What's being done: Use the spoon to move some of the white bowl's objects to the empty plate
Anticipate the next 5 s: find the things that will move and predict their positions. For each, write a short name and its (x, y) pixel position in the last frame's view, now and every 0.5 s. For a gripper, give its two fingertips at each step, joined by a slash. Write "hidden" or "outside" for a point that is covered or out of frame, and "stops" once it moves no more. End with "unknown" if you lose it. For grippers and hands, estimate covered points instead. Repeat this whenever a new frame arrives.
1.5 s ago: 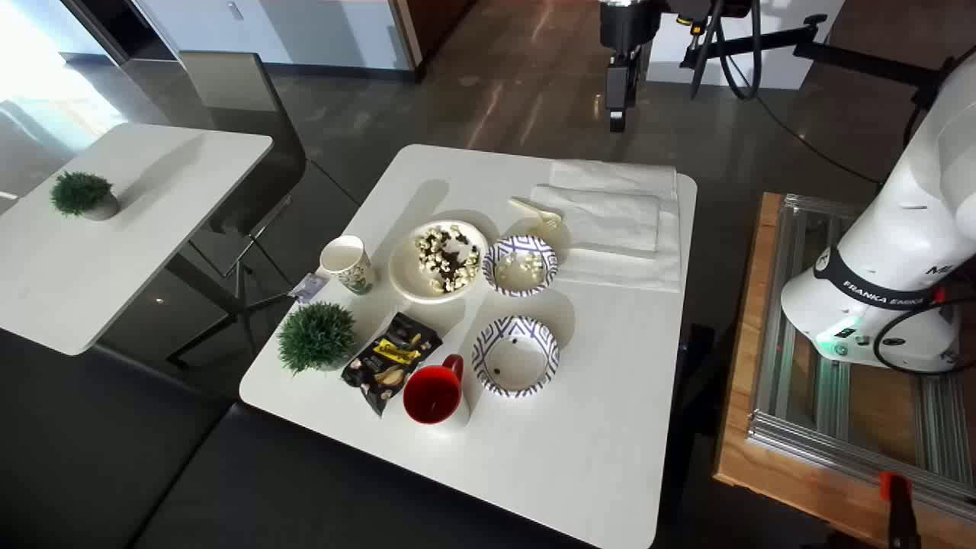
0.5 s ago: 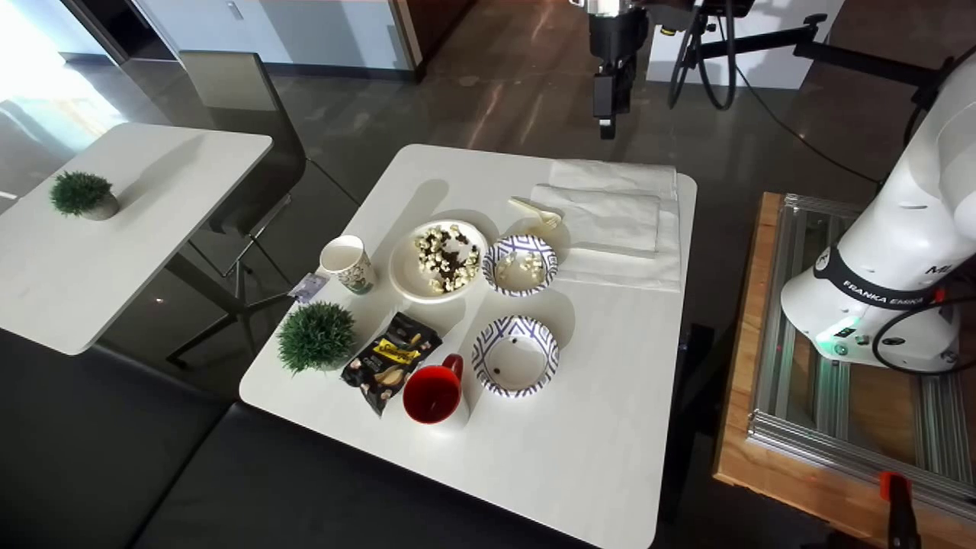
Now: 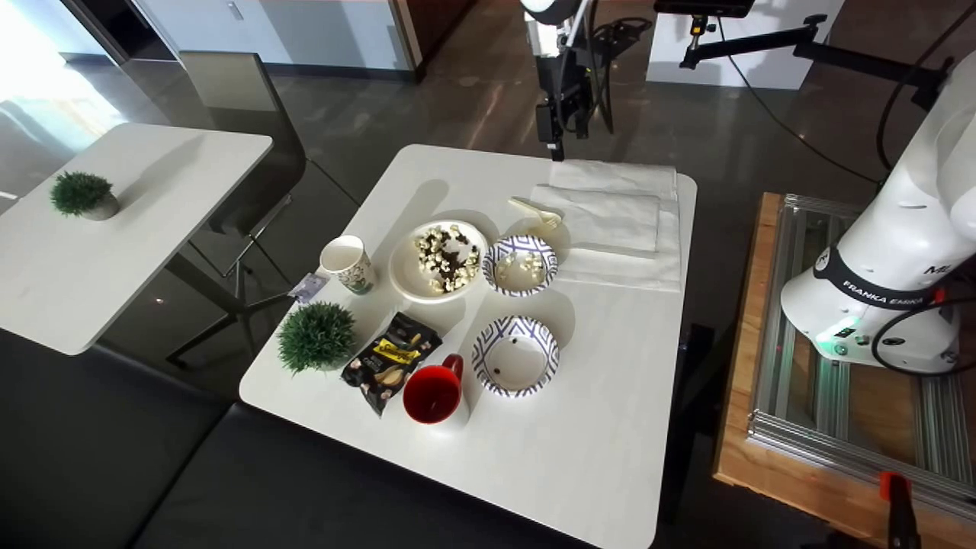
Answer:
cream plastic spoon: (538, 212) (538, 212) (538, 212) (538, 212) (538, 212) (540, 212) (537, 212) (510, 208) (468, 202) (450, 218) (451, 225)
gripper: (583, 138)/(560, 159) (558, 163)/(535, 184) (549, 183)/(522, 204) (543, 197)/(529, 209) (539, 203)/(527, 212) (536, 207)/(528, 213) (535, 209)/(531, 212) (508, 187)/(503, 190) (468, 179)/(463, 180) (451, 201)/(446, 202) (452, 201)/(447, 201)

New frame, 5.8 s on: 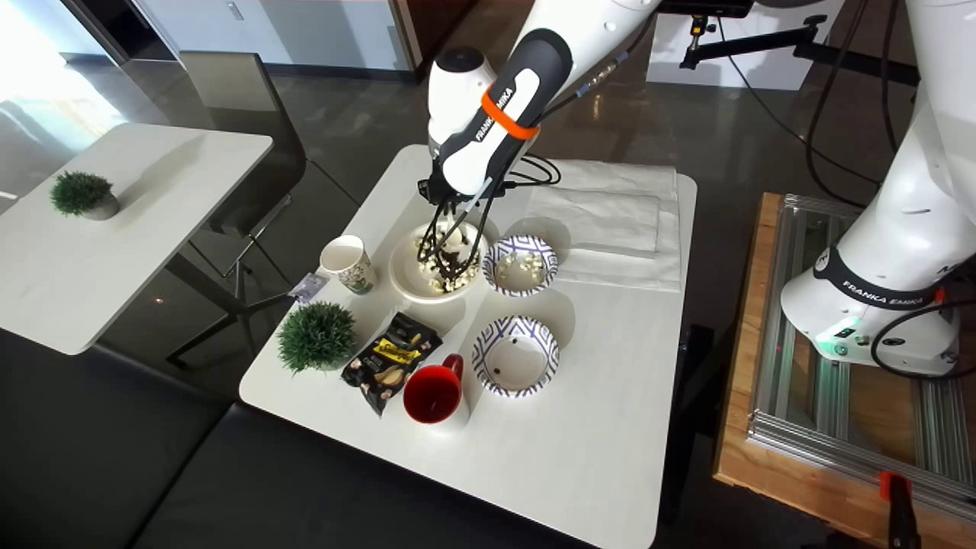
cream plastic spoon: (451, 232) (448, 235) (444, 238) (441, 241) (440, 242) (439, 243) (438, 246) (438, 249) (438, 252) stops
white paper bowl with popcorn and raisins: (438, 261) (435, 265) (433, 268) (432, 271) (432, 272) stops
gripper: (451, 211)/(446, 212) (447, 218)/(442, 218) (444, 223)/(438, 224) (440, 228)/(434, 229) (439, 229)/(434, 229) (439, 232)/(433, 233) (439, 238)/(433, 239) stops

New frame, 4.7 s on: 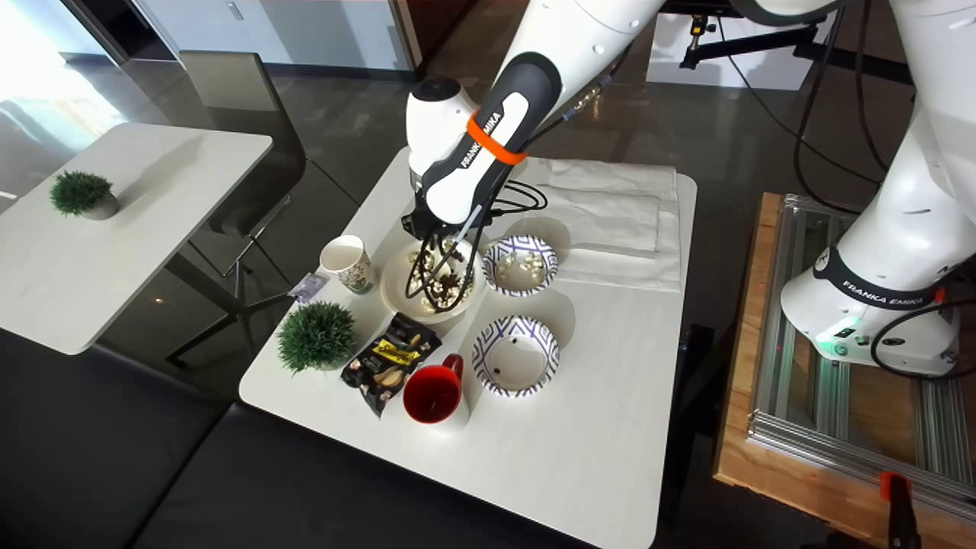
cream plastic spoon: (438, 258) (438, 261) (440, 267) (442, 272) (440, 264) (448, 280) (461, 304) (463, 317) (462, 335) stops
gripper: (438, 246)/(432, 247) (438, 246)/(433, 247) (441, 256)/(435, 257) (442, 258)/(436, 260) (440, 247)/(433, 248) (443, 264)/(437, 265) (461, 289)/(454, 291) (463, 301)/(457, 303) (463, 323)/(457, 326) (455, 323)/(448, 325) (468, 309)/(461, 311)

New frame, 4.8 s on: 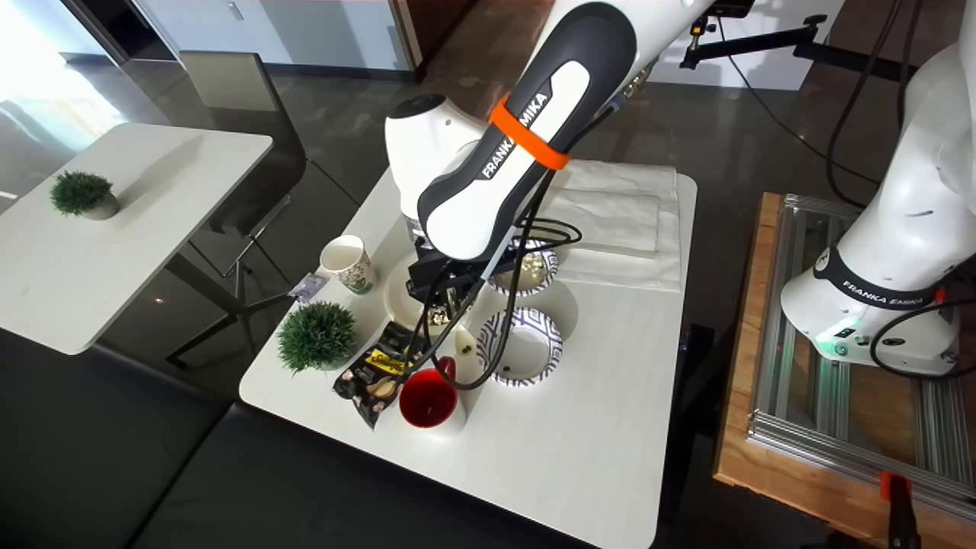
cream plastic spoon: (461, 339) (471, 331) (482, 324) (490, 316) (482, 303) (475, 290) (467, 278) (465, 267) (485, 252) (516, 221) (541, 202)
gripper: (457, 313)/(450, 315) (489, 308)/(483, 310) (498, 300)/(492, 303) (506, 282)/(499, 284) (510, 279)/(503, 281) (477, 273)/(470, 275) (472, 251)/(465, 252) (460, 246)/(453, 247) (473, 248)/(466, 249) (512, 194)/(506, 196) (540, 185)/(534, 187)

